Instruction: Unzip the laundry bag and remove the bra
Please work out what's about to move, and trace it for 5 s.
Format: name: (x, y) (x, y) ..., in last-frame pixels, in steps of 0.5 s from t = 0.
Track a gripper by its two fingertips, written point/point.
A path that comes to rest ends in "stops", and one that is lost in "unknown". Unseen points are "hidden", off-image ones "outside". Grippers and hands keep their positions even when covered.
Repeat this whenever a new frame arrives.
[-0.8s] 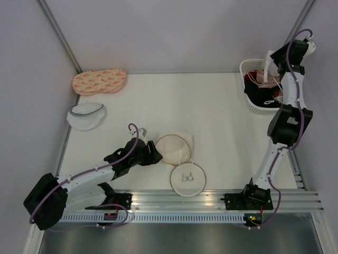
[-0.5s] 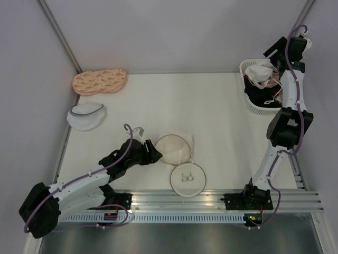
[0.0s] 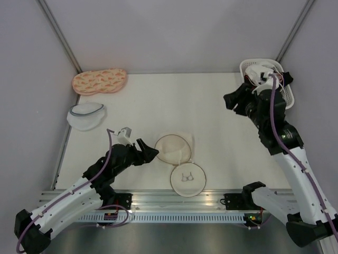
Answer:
round beige mesh laundry bag: (181, 164) (181, 164) (179, 162) (178, 161) (179, 161) (179, 161) (179, 161) (179, 161) (176, 160) (169, 163) (172, 161)
robot's left gripper: (147, 153)/(158, 151) (138, 153)/(151, 149) (135, 153)/(148, 149) (134, 154)/(148, 150) stops
robot's right gripper: (225, 95)/(236, 98) (197, 180)/(206, 178) (195, 196)/(202, 194) (191, 190)/(202, 191) (198, 189)/(198, 189) (197, 182)/(197, 182) (196, 177)/(205, 177) (205, 185)/(212, 187) (196, 184)/(203, 185) (190, 184)/(190, 184) (190, 169)/(190, 169)

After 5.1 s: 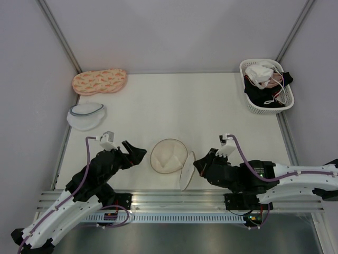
round beige mesh laundry bag: (173, 161) (174, 148) (161, 145) (161, 145) (160, 143) (156, 137) (134, 117) (121, 106) stops
robot's left gripper: (132, 154)/(145, 150) (131, 152)/(143, 148) (119, 149)/(127, 143) (130, 149)/(141, 142) (151, 142)/(166, 135) (153, 136)/(153, 136) (124, 111)/(124, 111) (114, 106)/(117, 98) (109, 99)/(114, 87) (127, 126)/(132, 117) unknown
robot's right gripper: (195, 162)/(195, 162) (180, 129)/(180, 129) (143, 139)/(153, 137) (174, 122)/(185, 122) (192, 138)/(204, 138) (201, 139)/(211, 140) (204, 143)/(213, 144) (206, 148)/(215, 149) (203, 147)/(214, 148) (199, 149)/(215, 148) unknown

